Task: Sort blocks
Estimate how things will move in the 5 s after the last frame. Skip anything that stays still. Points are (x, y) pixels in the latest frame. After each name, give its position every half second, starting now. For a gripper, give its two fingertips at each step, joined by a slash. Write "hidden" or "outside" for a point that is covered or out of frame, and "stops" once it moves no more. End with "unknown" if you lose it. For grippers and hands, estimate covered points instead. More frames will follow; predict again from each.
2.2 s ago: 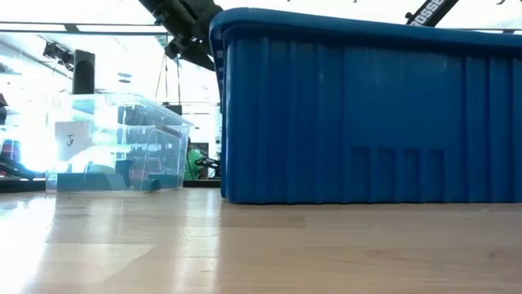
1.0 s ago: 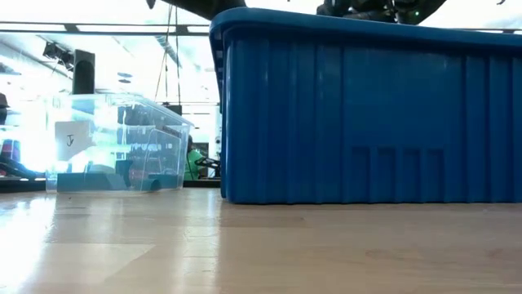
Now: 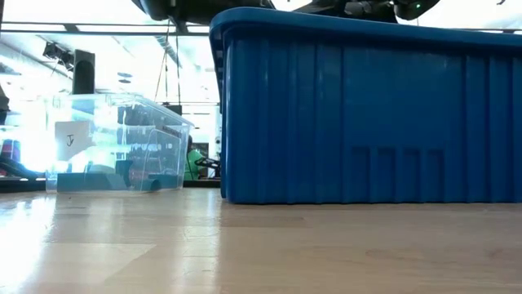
robot's left gripper: (305, 22)/(306, 25) (309, 26)/(310, 28) (279, 37)/(283, 38) (190, 65)/(195, 66) (148, 85)/(158, 88) (179, 72)/(194, 72) (189, 74)/(202, 76) (189, 74)/(201, 77) (191, 77)/(203, 80) (256, 40)/(263, 37) (298, 10)/(303, 18)
robot's right gripper: (289, 17)/(287, 32) (287, 15)/(284, 35) outside/(304, 10) (308, 20)/(307, 37) (304, 59)/(308, 71) (338, 107)/(340, 108) (390, 158)/(382, 155) (409, 182)/(400, 180) (392, 159)/(388, 158) (321, 68)/(321, 76) (301, 8)/(297, 21)

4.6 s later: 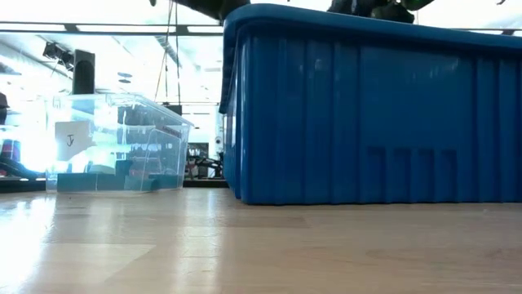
robot's left gripper: (269, 25)/(274, 26) (302, 4)/(309, 12) (304, 10)/(309, 15) (238, 35)/(244, 35) (155, 86)/(161, 87) (149, 86)/(170, 87) (152, 83)/(174, 85) (153, 83)/(175, 85) (157, 82)/(179, 83) stops
robot's right gripper: (314, 50)/(313, 60) (300, 4)/(296, 17) outside/(292, 24) outside/(306, 22) outside/(306, 17) (314, 43)/(316, 51) (347, 138)/(347, 135) (369, 172)/(370, 168) (374, 180)/(374, 176) (362, 169)/(364, 171) (371, 167)/(376, 167)

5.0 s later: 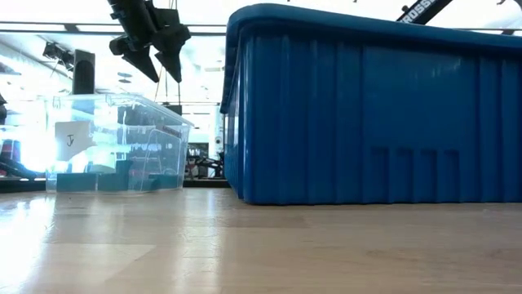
robot's left gripper: (159, 81)/(181, 81) (159, 81)/(182, 81) (164, 77)/(185, 79) (190, 82)/(208, 86) (251, 24)/(264, 15) outside outside outside (248, 6)/(256, 8) (230, 31)/(236, 33) (232, 50)/(242, 49)
robot's right gripper: (371, 167)/(376, 167) (374, 183)/(381, 182) (374, 184)/(377, 183) (316, 114)/(319, 119) (276, 29)/(274, 42) outside/(269, 5) outside/(267, 1) outside/(265, 2) outside outside (339, 112)/(345, 115)

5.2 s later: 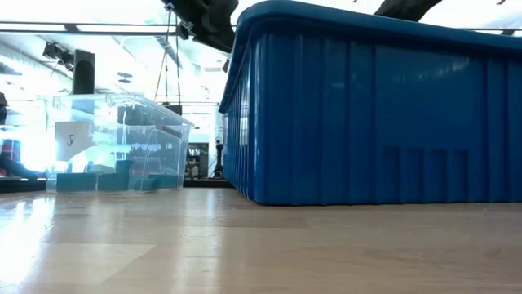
large blue bin: (388, 109) (388, 109) (390, 108) (381, 109) (375, 109) (372, 109) (359, 109) (361, 109) (366, 108) stops
robot's left gripper: (232, 50)/(242, 49) (232, 51)/(241, 50) (229, 55)/(238, 55) (229, 55)/(238, 55) (232, 53)/(241, 52) (234, 53)/(243, 51) (236, 51)/(244, 50) (236, 51)/(245, 49) (236, 51)/(245, 48) (237, 49)/(246, 47) (264, 14)/(268, 12)
robot's right gripper: (355, 132)/(360, 132) (398, 168)/(396, 164) (396, 185)/(395, 183) (364, 171)/(364, 170) (389, 162)/(387, 161) (393, 185)/(392, 185) (348, 153)/(348, 153) (375, 171)/(380, 171) (393, 190)/(396, 187) (379, 165)/(380, 164) (310, 39)/(308, 52)

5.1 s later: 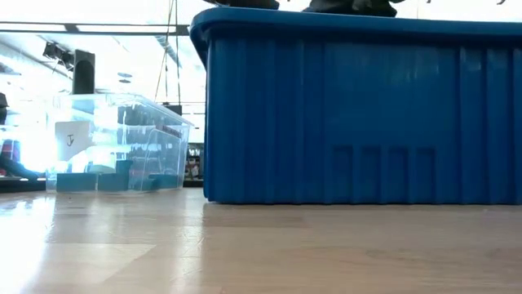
teal block: hidden hidden hidden hidden hidden hidden hidden (152, 132) (158, 182) stops
robot's left gripper: (276, 7)/(278, 4) (295, 11)/(295, 9) (300, 11)/(301, 9) (305, 13)/(307, 13) (303, 19)/(305, 20) (277, 40)/(281, 44) (189, 60)/(193, 61) (158, 81)/(166, 84) (235, 55)/(243, 50) (256, 79)/(261, 78) (254, 81)/(260, 80)
robot's right gripper: (304, 15)/(300, 29) (292, 2)/(286, 18) outside/(283, 13) outside/(279, 13) outside/(278, 20) outside/(304, 2) (316, 8)/(317, 23) (318, 40)/(319, 54) (361, 107)/(358, 111) (409, 155)/(401, 155) (425, 186)/(417, 183)

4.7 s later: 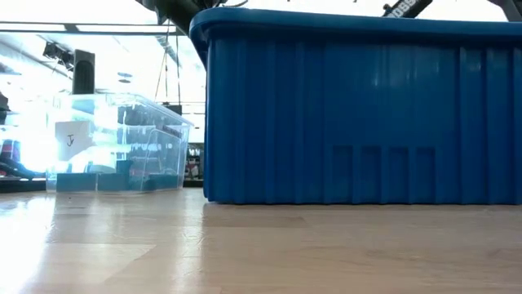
robot's left gripper: (254, 81)/(260, 80) (254, 81)/(260, 79) (255, 80)/(260, 78) (254, 80)/(260, 78) (255, 79)/(261, 77) (289, 38)/(289, 29) (318, 31)/(317, 25) (325, 33)/(325, 31) (277, 46)/(277, 45) (172, 64)/(174, 64) (138, 81)/(147, 83)
robot's right gripper: (430, 170)/(419, 169) (379, 180)/(375, 177) (348, 149)/(351, 149) (355, 183)/(364, 181) (350, 171)/(354, 171) (323, 57)/(321, 69) (320, 32)/(315, 47) (316, 20)/(309, 42) outside/(321, 14) (333, 32)/(332, 46) (329, 47)/(327, 59)

